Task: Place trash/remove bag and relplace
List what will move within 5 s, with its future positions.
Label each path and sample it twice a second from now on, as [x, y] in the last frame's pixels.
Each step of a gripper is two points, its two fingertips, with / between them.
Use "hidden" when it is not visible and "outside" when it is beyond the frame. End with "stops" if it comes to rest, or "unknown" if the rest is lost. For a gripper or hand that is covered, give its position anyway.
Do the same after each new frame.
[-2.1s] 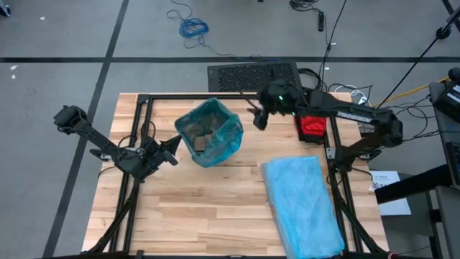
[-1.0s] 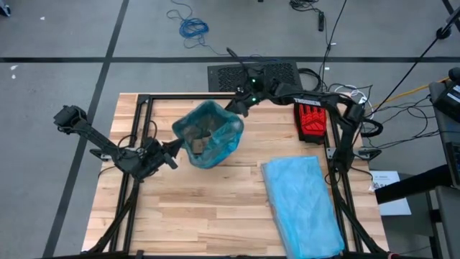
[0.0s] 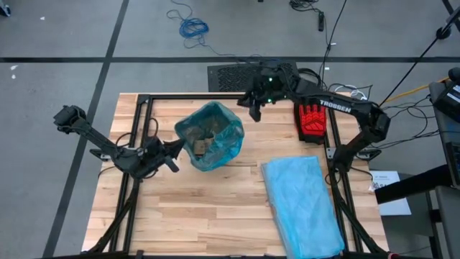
gray trash bin lined with teal bag: [211, 136] [211, 143] [212, 150] [212, 157] [221, 159] [224, 161] [224, 162] [225, 161] [226, 159] stops
robot's left gripper: [186, 139]/[186, 139] [179, 131]/[179, 131] [187, 133]/[187, 133] [190, 136]/[190, 136] [194, 133]/[194, 133] [193, 125]/[193, 125] [181, 129]/[181, 129] [188, 136]/[188, 136] [200, 146]/[200, 146] [194, 147]/[194, 147] [193, 166]/[193, 166]
robot's right gripper: [237, 103]/[238, 101] [230, 96]/[230, 96] [230, 123]/[230, 123] [238, 147]/[238, 147] [244, 140]/[244, 140] [249, 131]/[249, 131] [256, 128]/[256, 128] [267, 171]/[267, 171] [252, 149]/[252, 149] [257, 133]/[257, 133] [260, 132]/[260, 132]

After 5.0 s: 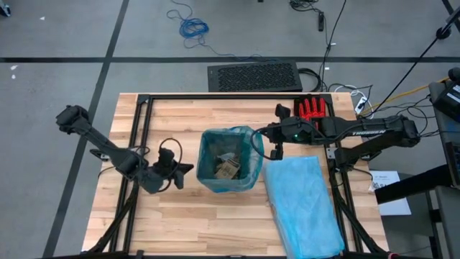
robot's left gripper: [193, 166]/[193, 166] [194, 165]/[194, 165] [197, 168]/[197, 169] [200, 169]/[200, 170] [201, 169]/[201, 170] [200, 166]/[200, 166] [199, 171]/[199, 171] [196, 169]/[197, 169] [198, 168]/[198, 169] [200, 167]/[200, 168] [202, 170]/[202, 171]

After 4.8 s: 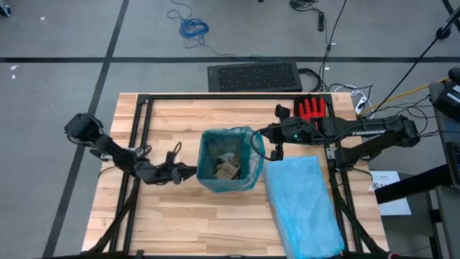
robot's left gripper: [201, 169]/[201, 171] [202, 169]/[202, 170] [198, 171]/[197, 173] [193, 166]/[190, 169] [193, 158]/[193, 159] [195, 155]/[194, 156] [196, 154]/[196, 155] [211, 165]/[211, 165] [210, 146]/[210, 146] [196, 126]/[196, 126] [193, 132]/[195, 135]
robot's right gripper: [260, 133]/[260, 133] [260, 133]/[260, 133] [260, 133]/[260, 133] [257, 130]/[257, 130] [253, 123]/[254, 121] [238, 133]/[239, 130] [237, 131]/[237, 131] [240, 121]/[240, 119] stops

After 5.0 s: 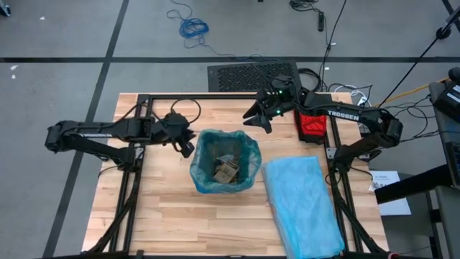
gray trash bin lined with teal bag: [226, 161] [226, 161] [233, 172] [233, 172] [233, 173] [232, 173] [232, 173] [232, 173] [232, 173] [241, 175] [253, 182]
robot's left gripper: [193, 132]/[195, 135] [202, 135]/[203, 136] [213, 138]/[213, 138] [213, 141]/[213, 141] [213, 139]/[213, 139] [212, 137]/[212, 137] stops
robot's right gripper: [243, 123]/[243, 117] [243, 124]/[243, 118] [243, 124]/[243, 118] [245, 127]/[244, 121] [239, 135]/[238, 133] [233, 141]/[232, 141] [238, 132]/[238, 132] [239, 131]/[239, 128] [233, 142]/[232, 141] [228, 148]/[228, 148] [224, 134]/[224, 134]

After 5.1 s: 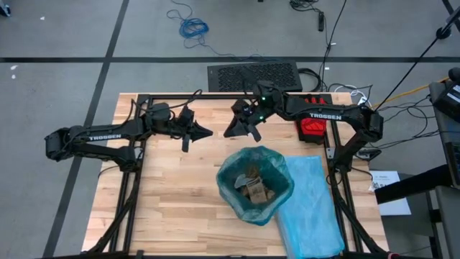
gray trash bin lined with teal bag: [255, 184] [254, 185] [254, 185] [252, 184] [246, 178] [240, 171] [236, 166] [236, 167] [236, 167] [235, 164] [235, 160]
robot's left gripper: [212, 134]/[212, 134] [212, 139]/[212, 139] [212, 138]/[212, 138] [212, 138]/[212, 138] [212, 137]/[212, 137] [212, 135]/[212, 135] [212, 134]/[212, 134] [212, 134]/[212, 134] [212, 133]/[212, 134] [212, 131]/[212, 131] [210, 124]/[210, 124]
robot's right gripper: [224, 136]/[224, 136] [251, 139]/[251, 133] [279, 158]/[279, 158] [284, 189]/[284, 189] [270, 181]/[270, 181] [257, 148]/[257, 148] [256, 132]/[256, 132] [287, 157]/[287, 157] [270, 159]/[270, 159] [256, 139]/[256, 139] [255, 123]/[255, 123]

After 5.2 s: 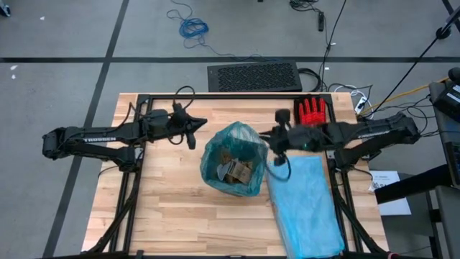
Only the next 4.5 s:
gray trash bin lined with teal bag: [234, 159] [234, 159] [232, 158] [231, 158] [231, 158] [231, 158] [231, 158] [229, 159] [227, 158] [223, 158]
robot's right gripper: [259, 136]/[259, 134] [269, 171]/[268, 163] [261, 165]/[262, 160] [264, 157]/[264, 157] [281, 159]/[281, 159] [276, 167]/[276, 167] [269, 165]/[267, 164] [257, 170]/[256, 170] [256, 166]/[253, 165] [242, 155]/[242, 155]

